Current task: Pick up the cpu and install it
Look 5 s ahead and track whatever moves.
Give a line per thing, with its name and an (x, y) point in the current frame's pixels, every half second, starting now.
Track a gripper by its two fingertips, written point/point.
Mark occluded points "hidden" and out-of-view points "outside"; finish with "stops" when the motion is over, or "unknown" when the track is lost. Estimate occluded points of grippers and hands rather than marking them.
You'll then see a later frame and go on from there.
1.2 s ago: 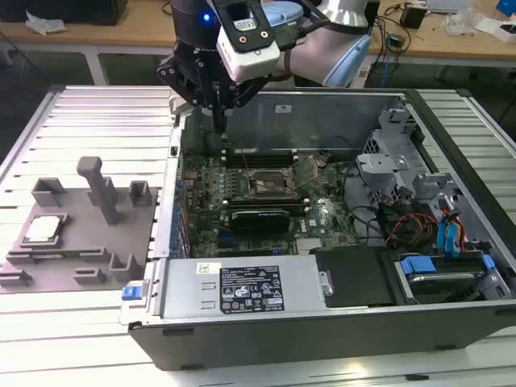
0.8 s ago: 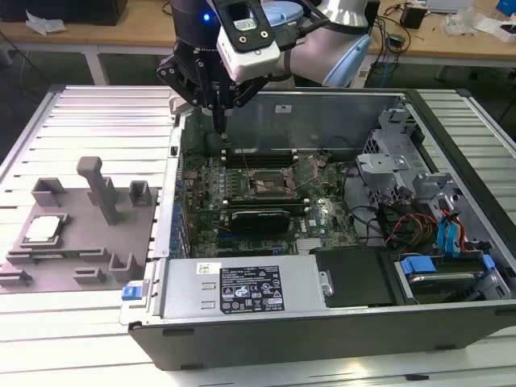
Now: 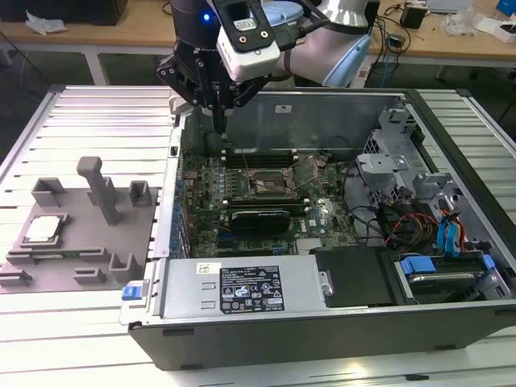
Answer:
gripper: (223, 149)/(223, 149) (221, 149)/(221, 149) (217, 149)/(217, 149) (213, 149)/(213, 149) (210, 150)/(209, 150) (204, 150)/(204, 150) (200, 150)/(200, 150) (196, 150)/(195, 150) (191, 150)/(191, 150) (187, 150)/(186, 150) (183, 150)/(182, 150)

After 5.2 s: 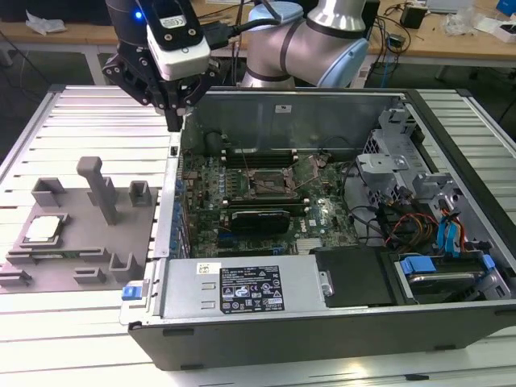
gripper: (181, 150)/(180, 150) (177, 150)/(176, 150) (172, 150)/(171, 150) (167, 150)/(167, 150) (163, 149)/(162, 149) (157, 149)/(157, 149) (151, 149)/(151, 149) (143, 149)/(142, 149) (136, 148)/(135, 148) (128, 148)/(128, 148) (114, 150)/(114, 150)

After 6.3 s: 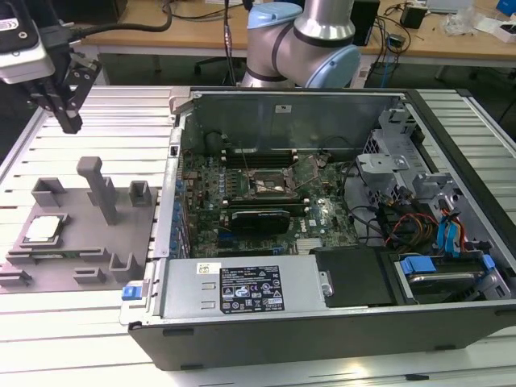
gripper: (83, 154)/(83, 154) (78, 154)/(77, 154) (73, 155)/(73, 155) (68, 156)/(67, 156) (62, 157)/(62, 157) (53, 159)/(52, 159) (40, 161)/(40, 161) (29, 165)/(29, 165) (20, 168)/(20, 168) (19, 173)/(18, 173) (21, 183)/(21, 183)

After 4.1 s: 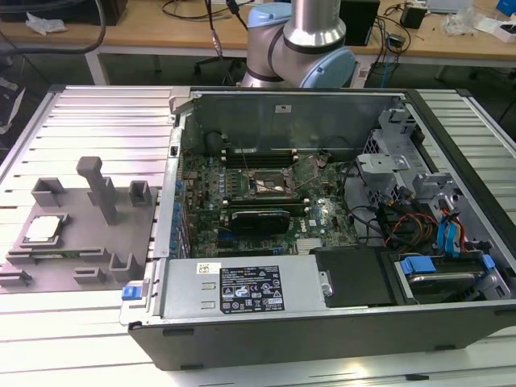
gripper: (19, 169)/(19, 169) (20, 175)/(19, 175) (22, 184)/(21, 184) (22, 185)/(22, 185) (22, 185)/(22, 185) (22, 185)/(22, 185) (23, 186)/(23, 186) (27, 190)/(26, 190) (30, 195)/(29, 195) (31, 198)/(31, 198) (32, 199)/(32, 199)

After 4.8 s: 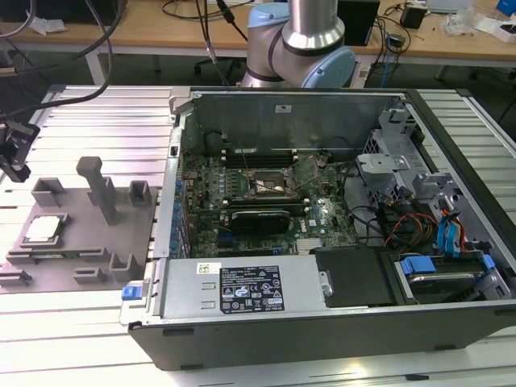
gripper: (32, 199)/(32, 199) (32, 199)/(32, 199) (33, 200)/(33, 200) (34, 203)/(34, 203) (35, 205)/(35, 205) (38, 209)/(37, 209) (39, 212)/(38, 212) (40, 215)/(40, 215) (42, 218)/(42, 218) (45, 222)/(44, 222) (46, 224)/(46, 224)

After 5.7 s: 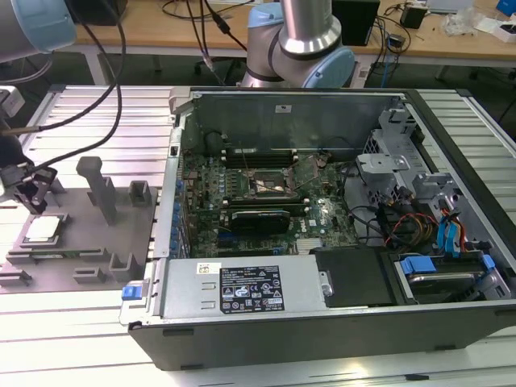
gripper: (49, 228)/(48, 228) (49, 231)/(48, 231) (49, 236)/(48, 236) (49, 241)/(49, 241) (50, 243)/(49, 243) (51, 243)/(48, 243) (58, 243)/(41, 243) (64, 242)/(33, 242) (66, 243)/(33, 243) (68, 245)/(35, 246) (69, 245)/(36, 246)

